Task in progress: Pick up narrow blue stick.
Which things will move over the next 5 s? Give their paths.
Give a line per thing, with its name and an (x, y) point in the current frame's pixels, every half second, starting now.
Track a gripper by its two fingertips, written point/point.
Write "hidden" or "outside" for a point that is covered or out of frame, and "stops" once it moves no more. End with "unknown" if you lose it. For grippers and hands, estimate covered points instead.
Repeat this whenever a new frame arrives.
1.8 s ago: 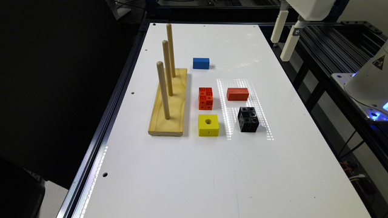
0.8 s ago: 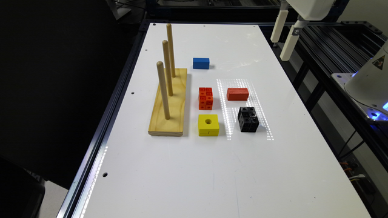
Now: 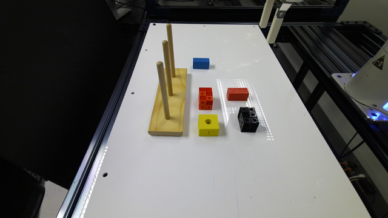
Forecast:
white robot gripper: (270, 42)/(263, 27) (261, 41)/(254, 26) (254, 39)/(248, 24) (248, 37)/(243, 23) (241, 36)/(237, 22) (235, 35)/(231, 21) (225, 34)/(223, 21) (215, 34)/(213, 21) (214, 34)/(212, 21) (212, 44)/(211, 30) (211, 51)/(210, 37)

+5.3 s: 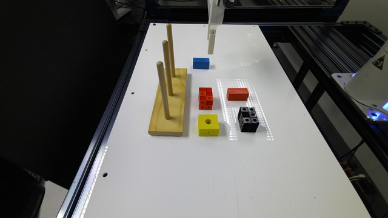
white robot gripper: (210, 53)/(209, 39) (209, 53)/(208, 39) (207, 57)/(206, 43) (205, 63)/(204, 50) (205, 66)/(204, 52) (203, 69)/(202, 55) (200, 71)/(200, 57) (198, 73)/(198, 60) (198, 72)/(198, 61) (198, 71)/(198, 63) (198, 67)/(198, 61)

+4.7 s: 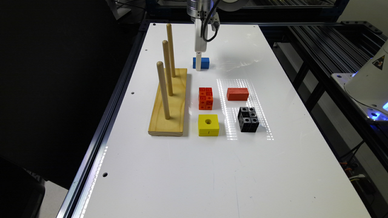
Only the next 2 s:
blue rectangular block: (201, 63) (201, 58) (200, 53) (201, 50) (202, 41)
white robot gripper: (198, 70)/(198, 64) (198, 65)/(198, 59) (197, 60)/(198, 54) (198, 56)/(199, 50) (198, 47)/(199, 41)

